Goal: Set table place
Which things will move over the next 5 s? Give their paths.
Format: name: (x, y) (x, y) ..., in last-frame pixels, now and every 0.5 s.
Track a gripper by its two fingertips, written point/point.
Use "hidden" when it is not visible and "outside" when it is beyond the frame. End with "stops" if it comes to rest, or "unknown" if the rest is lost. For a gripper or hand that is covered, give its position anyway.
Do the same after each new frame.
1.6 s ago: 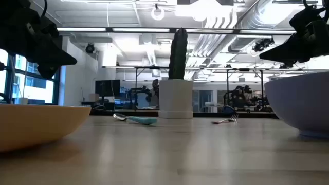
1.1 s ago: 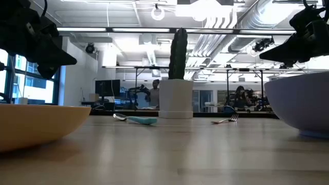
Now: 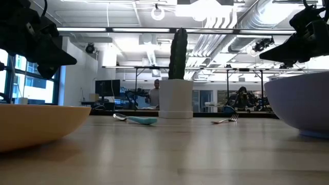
robot's left gripper: (75, 63)/(75, 63) (76, 63)/(76, 62) (82, 59)/(82, 59) (89, 40)/(89, 40) (97, 48)/(97, 48) (83, 43)/(83, 43) (65, 48)/(62, 45) (59, 73)/(48, 68) (47, 94)/(27, 92) (34, 113)/(13, 114) (37, 115)/(22, 116)
robot's right gripper: (259, 58)/(259, 58) (259, 58)/(259, 58) (258, 57)/(258, 57) (256, 47)/(256, 47) (257, 28)/(257, 28) outside outside outside stops

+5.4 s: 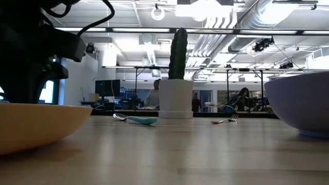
orange plate: (33, 127) (54, 128) (75, 130) (93, 131) stops
robot's left gripper: (28, 116)/(26, 116) (85, 108)/(85, 108) (96, 106)/(96, 106) (97, 115)/(98, 114) (117, 90)/(117, 89) (127, 81)/(127, 80) (124, 75)/(125, 75) (116, 77)/(117, 77) (122, 93)/(122, 92) (121, 118)/(121, 118) (134, 119)/(134, 119)
robot's right gripper: outside outside outside outside outside outside (249, 10)/(250, 11) (211, 38)/(211, 39) (221, 45)/(221, 45) (224, 32)/(224, 32) (225, 33)/(225, 33)

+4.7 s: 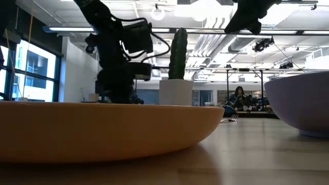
robot's left gripper: (129, 121)/(129, 121) (140, 116)/(140, 116) (143, 110)/(143, 110) (140, 115)/(140, 115) (140, 109)/(140, 109) (138, 126)/(138, 126) (145, 124)/(145, 124) (154, 113)/(154, 113) (140, 101)/(139, 101) (125, 98)/(117, 94) (119, 113)/(112, 111)

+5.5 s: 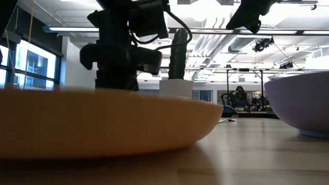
orange plate: (95, 124) (157, 121) (164, 121) (169, 121) stops
purple bowl: (306, 103) (306, 103) (306, 103) (306, 103) (306, 103) (306, 103) (306, 103) (297, 77) (280, 35) (223, 56) (187, 81)
robot's left gripper: (121, 124)/(121, 124) (146, 115)/(146, 115) (150, 114)/(152, 114) (154, 81)/(158, 77) (154, 50)/(158, 45) (149, 51)/(153, 47) (149, 51)/(154, 47) (149, 51)/(154, 47) (148, 48)/(151, 43) (130, 33)/(132, 27) (122, 30)/(123, 25)
robot's right gripper: (226, 29)/(226, 29) (226, 29)/(226, 29) (227, 26)/(227, 26) (258, 23)/(258, 23) (306, 43)/(306, 44) (308, 65)/(307, 72) (308, 94)/(304, 98) (299, 105)/(299, 106) (266, 61)/(266, 61) (212, 47)/(212, 47) (185, 96)/(185, 96)

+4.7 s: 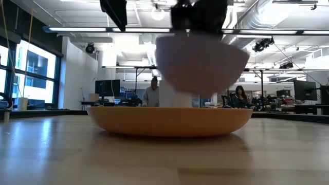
purple bowl: (200, 64) (178, 92) (175, 93) (170, 91) stops
robot's left gripper: (123, 31)/(125, 26) (122, 30)/(123, 25) (123, 30)/(124, 25) (123, 30)/(124, 25) (129, 34)/(132, 31) (131, 75)/(135, 74) (133, 97)/(137, 96) (134, 104)/(139, 104) (132, 116)/(137, 118) (131, 120)/(135, 122) (132, 122)/(132, 122)
robot's right gripper: (195, 72)/(195, 72) (179, 95)/(179, 95) (177, 93)/(177, 93) (173, 87)/(174, 89) (198, 49)/(198, 50) outside outside outside outside stops

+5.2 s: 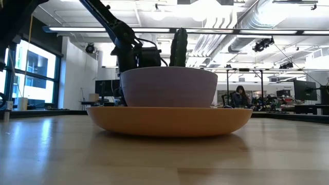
spoon with teal handle: hidden hidden (152, 27) (151, 11) (139, 9) (134, 4) (135, 4) (136, 6) (138, 6) stops
robot's left gripper: (132, 120)/(132, 120) (132, 98)/(133, 98) (146, 38)/(146, 38) (151, 15)/(152, 15) (138, 16)/(138, 16) (135, 8)/(135, 7) (137, 7)/(137, 7) (139, 10)/(138, 10) (140, 10)/(139, 10) (143, 9)/(142, 9) (143, 9)/(142, 8)
robot's right gripper: outside outside (228, 18)/(228, 18) (207, 12)/(207, 12) outside outside (176, 8)/(175, 18) outside outside/(177, 11) (177, 7)/(176, 20) (169, 4)/(167, 16)

